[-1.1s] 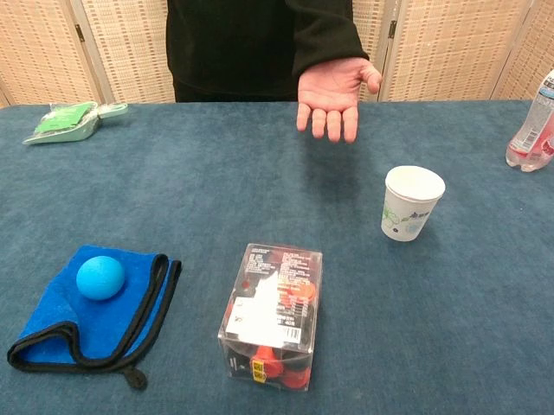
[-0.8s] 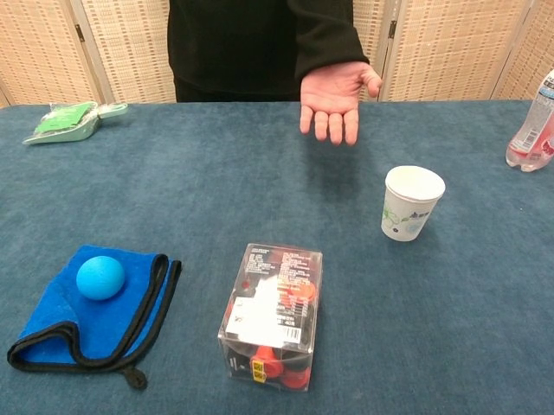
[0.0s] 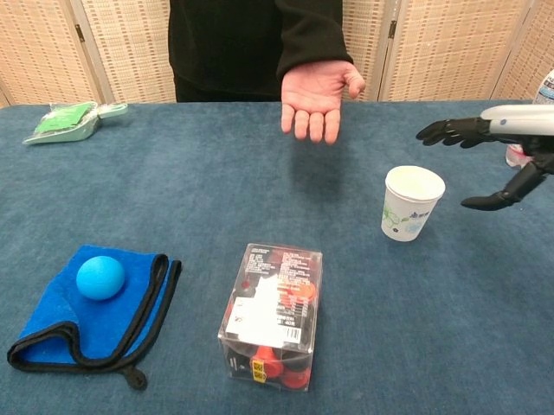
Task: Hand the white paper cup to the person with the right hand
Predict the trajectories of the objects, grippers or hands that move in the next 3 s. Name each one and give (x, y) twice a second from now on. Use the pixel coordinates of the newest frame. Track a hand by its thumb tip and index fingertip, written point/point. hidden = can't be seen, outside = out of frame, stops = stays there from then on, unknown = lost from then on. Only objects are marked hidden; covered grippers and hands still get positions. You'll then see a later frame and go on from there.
white paper cup: (411, 202) (413, 199) (421, 182) (379, 101) (336, 71) (333, 72) (332, 68)
human hand: (353, 95)/(330, 142) (351, 96)/(327, 144) (356, 99)/(332, 145) (364, 99)/(341, 139) (366, 101)/(345, 131) (361, 102)/(342, 122) (363, 98)/(344, 114)
five-fingered robot hand: (462, 203)/(417, 137) (429, 207)/(389, 150) (434, 176)/(396, 129) (391, 97)/(359, 40) (353, 69)/(325, 6) (363, 75)/(331, 4) outside

